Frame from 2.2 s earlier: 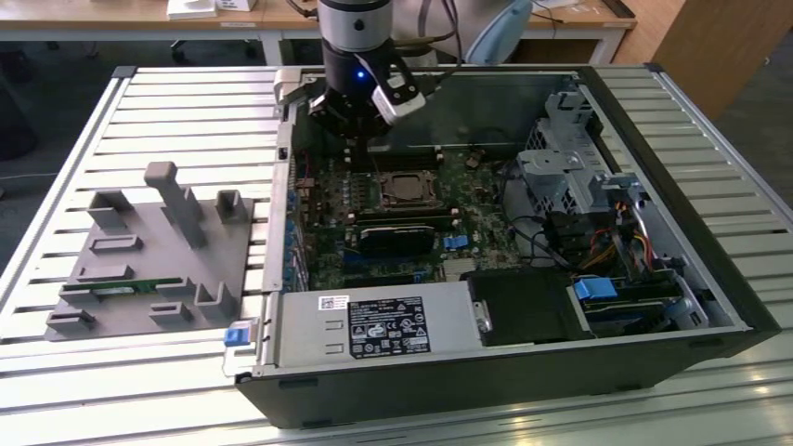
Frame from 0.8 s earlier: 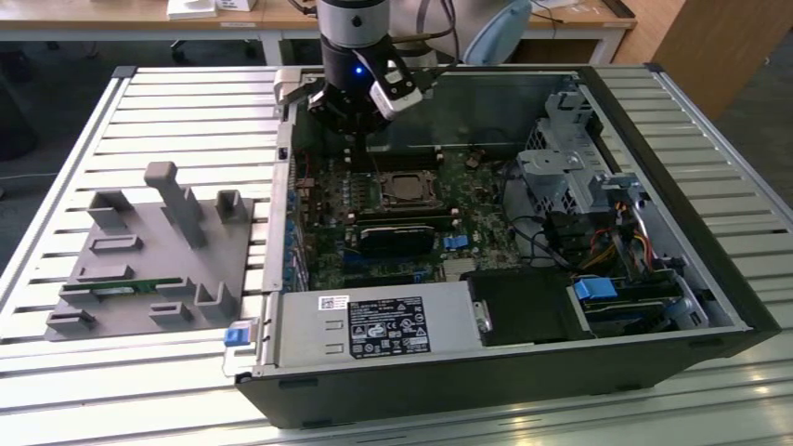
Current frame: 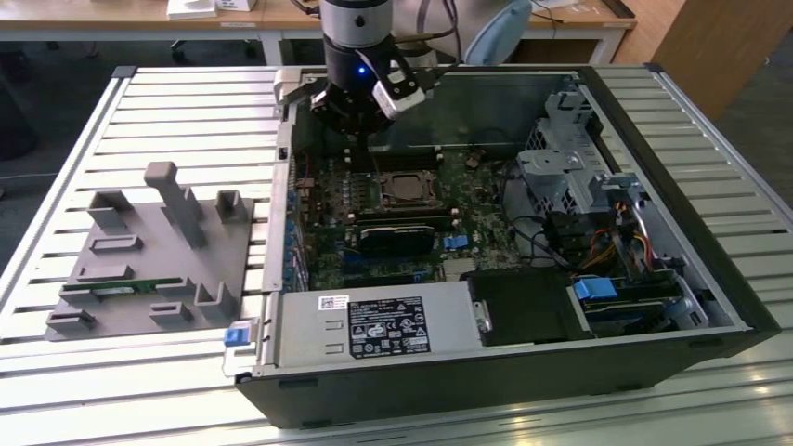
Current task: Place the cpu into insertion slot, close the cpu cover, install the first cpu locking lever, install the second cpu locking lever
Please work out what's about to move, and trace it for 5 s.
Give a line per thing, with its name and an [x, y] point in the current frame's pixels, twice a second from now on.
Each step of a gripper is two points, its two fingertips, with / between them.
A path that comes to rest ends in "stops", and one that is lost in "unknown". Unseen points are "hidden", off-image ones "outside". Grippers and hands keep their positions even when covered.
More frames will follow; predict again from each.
first metal CPU locking lever: [374, 157] [376, 156] [380, 156] [386, 158] [397, 163] stops
gripper: [362, 161]/[362, 161] [368, 160]/[368, 160] [375, 160]/[375, 160] [382, 160]/[381, 160] [386, 158]/[386, 158] [386, 155]/[385, 155] [387, 157]/[386, 157] [391, 158]/[391, 158] [394, 159]/[394, 159] stops

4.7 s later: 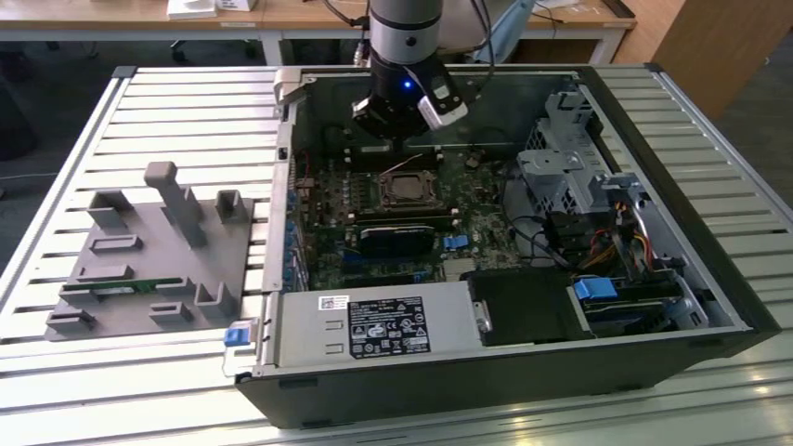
gripper: [396, 162]/[396, 162] [397, 163]/[396, 163] [399, 164]/[399, 164] [402, 165]/[401, 165] [402, 166]/[402, 166] [403, 166]/[402, 166] [404, 166]/[403, 166] [405, 166]/[405, 166] [407, 166]/[407, 166] [410, 167]/[410, 167] [413, 168]/[413, 168]

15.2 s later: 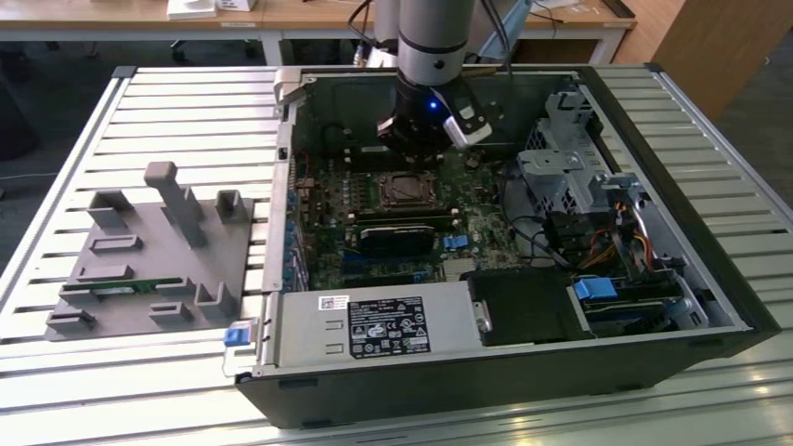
second metal CPU locking lever: [430, 185] [429, 185] [426, 186] [411, 193] stops

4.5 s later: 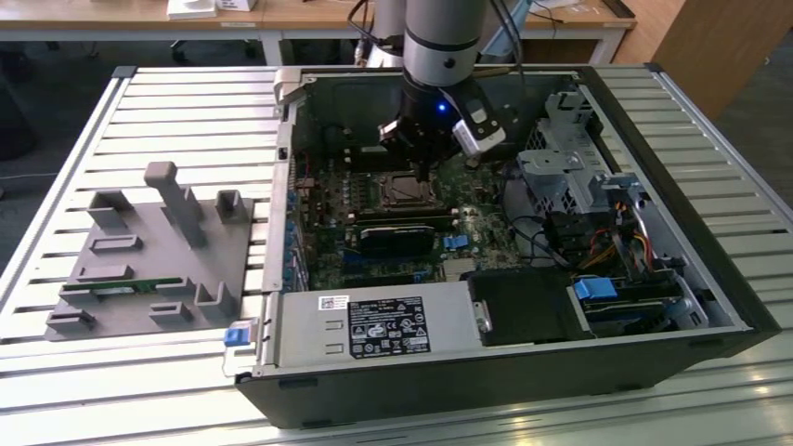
gripper: [421, 186]/[421, 186] [422, 187]/[421, 187] [423, 191]/[422, 191] [422, 196]/[422, 196] [423, 200]/[423, 200] [423, 203]/[423, 203] [420, 202]/[419, 202] [419, 206]/[419, 206] [410, 208]/[410, 208] [402, 209]/[401, 209] [401, 208]/[401, 208]

